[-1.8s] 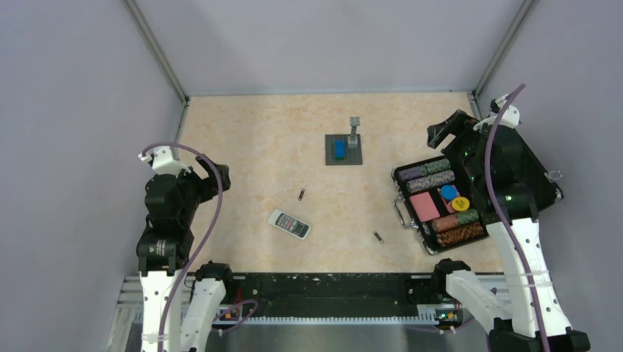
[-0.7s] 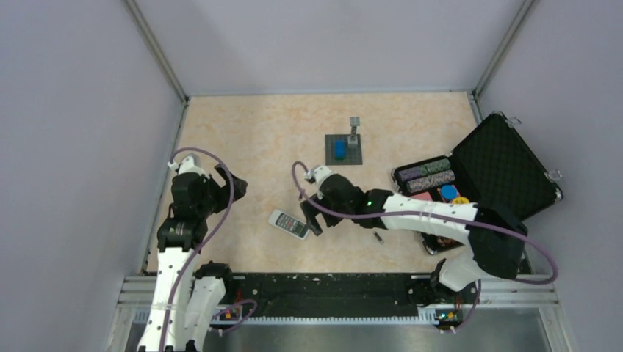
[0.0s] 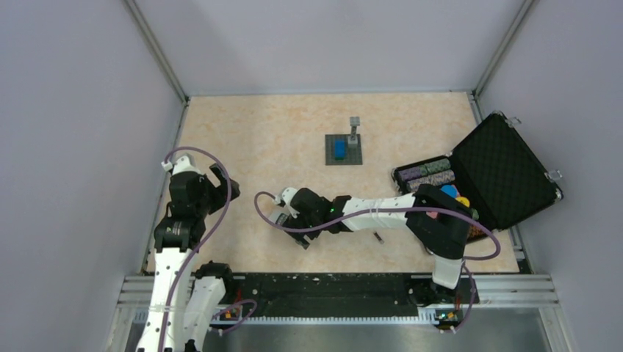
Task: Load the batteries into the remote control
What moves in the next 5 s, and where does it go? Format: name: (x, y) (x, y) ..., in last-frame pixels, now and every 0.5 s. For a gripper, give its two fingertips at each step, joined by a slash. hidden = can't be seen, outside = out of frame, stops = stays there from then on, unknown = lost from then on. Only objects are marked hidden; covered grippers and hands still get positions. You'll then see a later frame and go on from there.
white remote control: (290, 225) (290, 225) (288, 216) (284, 205) (274, 184) (265, 169) (264, 167) (265, 167) (256, 166) stops
robot's left gripper: (211, 199)/(235, 184) (210, 199)/(235, 184) (217, 198)/(241, 185) (248, 181)/(267, 178) (252, 162)/(264, 157) (257, 156)/(262, 153) (263, 158)/(263, 153) (262, 160)/(262, 153) (249, 165)/(245, 152) stops
robot's right gripper: (298, 241)/(311, 222) (299, 236)/(307, 224) (297, 234)/(305, 222) (300, 220)/(308, 212) (283, 195)/(289, 193) (279, 183)/(282, 185) (276, 184)/(280, 187) (274, 178)/(282, 185) (270, 161)/(286, 170) (263, 161)/(278, 174) (261, 163)/(272, 175)

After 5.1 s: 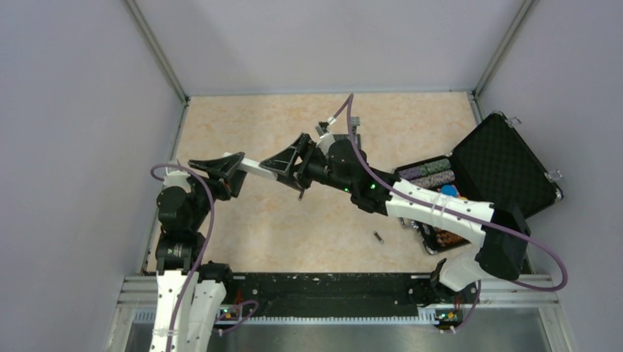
white remote control: (251, 166) (252, 167) (262, 169) (296, 167) (301, 183) (306, 197) (305, 194) (297, 170) (289, 153) stops
robot's left gripper: (247, 166)/(242, 153) (248, 168)/(244, 154) (246, 179)/(247, 160) (247, 170)/(263, 169) (292, 182)/(294, 196) (312, 200)/(312, 212) (314, 200)/(313, 211) (303, 166)/(311, 169) (296, 150)/(299, 144) stops
robot's right gripper: (261, 165)/(270, 175) (258, 169)/(266, 178) (266, 171)/(275, 178) (304, 170)/(315, 164) (313, 190)/(315, 175) (315, 202)/(316, 188) (313, 203)/(318, 181) (319, 174)/(333, 158) (292, 175)/(302, 174) (279, 172)/(286, 179) (277, 167)/(278, 174)

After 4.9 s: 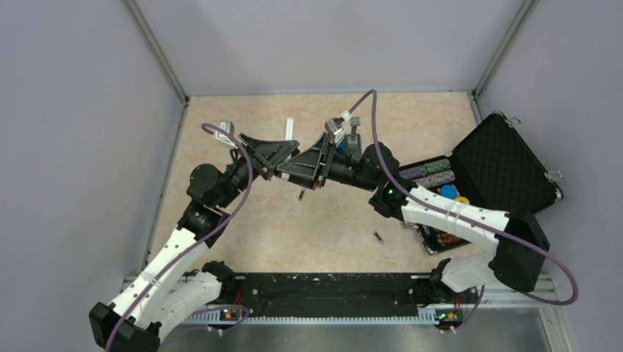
white remote control: (287, 149) (284, 154) (281, 158) (289, 160) (295, 163) (299, 165) (299, 165) (290, 161) stops
white battery cover: hidden hidden hidden hidden (303, 177) (307, 177) (309, 176) (306, 171) stops
robot's left gripper: (298, 149)/(297, 141) (295, 150)/(294, 143) (285, 155)/(298, 149) (282, 156)/(296, 150) (291, 160)/(300, 156) (297, 161)/(305, 156) (302, 162)/(305, 160) (289, 156)/(291, 154) stops
robot's right gripper: (277, 167)/(279, 174) (275, 172)/(277, 177) (277, 182)/(284, 182) (290, 190)/(301, 183) (297, 186)/(307, 176) (303, 185)/(314, 173) (305, 187)/(321, 171) (313, 170)/(328, 171) (299, 163)/(303, 168) (301, 169)/(301, 170) (302, 172)/(301, 173)

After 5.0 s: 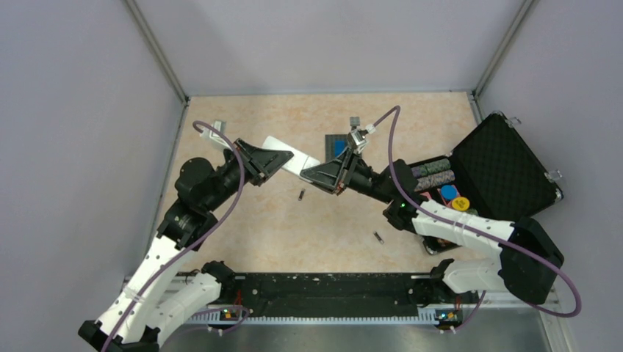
white remote control: (289, 159) (287, 161) (282, 166) (275, 171) (268, 177) (265, 178) (263, 181) (264, 185) (267, 188) stops
white battery cover: (310, 169) (306, 172) (306, 174) (307, 177) (314, 183) hidden (346, 206) stops
robot's left gripper: (288, 153)/(289, 151) (285, 157)/(287, 155) (285, 157)/(288, 156) (285, 162)/(289, 162) (266, 174)/(270, 172) (263, 174)/(267, 172) (261, 176)/(265, 175) (263, 183)/(267, 182) (266, 185)/(270, 184) stops
robot's right gripper: (301, 172)/(301, 173) (301, 174)/(303, 177) (303, 177)/(305, 179) (302, 179)/(303, 180) (311, 183)/(312, 183) (343, 209)/(343, 209) (344, 206)/(361, 208) (384, 236)/(396, 238) (382, 235)/(394, 236) (375, 229)/(386, 228) (375, 235)/(380, 234)

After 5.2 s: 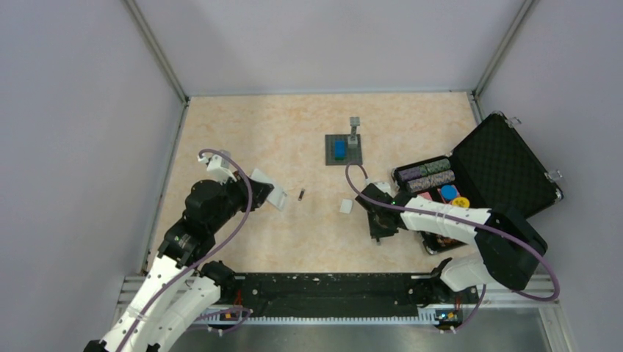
white remote control: (268, 190) (284, 196) (294, 194) (294, 195) (290, 200) (287, 201) (287, 202) (288, 202) (288, 204) (288, 208) (289, 211)
small dark battery: (378, 239) (350, 227) (322, 212) (308, 215) (303, 214) (300, 216) (298, 219) (299, 222) (298, 224) stops
robot's left gripper: (268, 186)/(272, 185) (282, 193)/(285, 192) (293, 189)/(296, 188) (293, 191)/(296, 190) (291, 196)/(294, 195) (288, 198)/(292, 198) (288, 199)/(291, 199) (288, 199)/(291, 199) (287, 201)/(291, 200) (286, 205)/(290, 205) (289, 208)/(293, 207)
robot's right gripper: (376, 235)/(379, 234) (357, 226)/(358, 226) (323, 206)/(323, 206) (308, 212)/(309, 212) (305, 210)/(306, 211) (302, 212)/(302, 213) (299, 214)/(299, 214) (300, 219)/(301, 219) (300, 221)/(300, 221) stops

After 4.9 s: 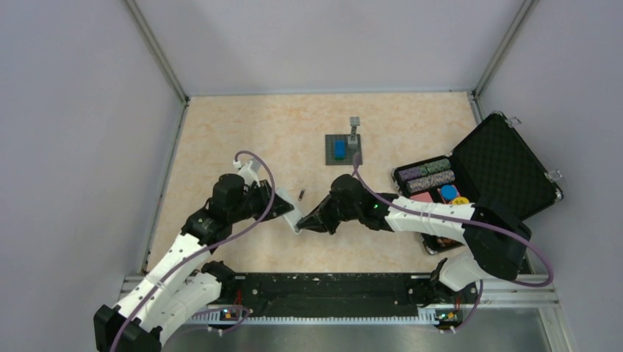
small dark battery: (297, 227) (296, 227) hidden hidden hidden (329, 223) (326, 225) (305, 221) (301, 225) stops
robot's right gripper: (299, 224)/(300, 226) (296, 221)/(301, 228) (299, 219)/(305, 229) (329, 215)/(336, 222) (332, 216)/(339, 219) (329, 221)/(335, 223) (329, 226)/(330, 226) (307, 219)/(307, 219) (300, 223)/(300, 223) stops

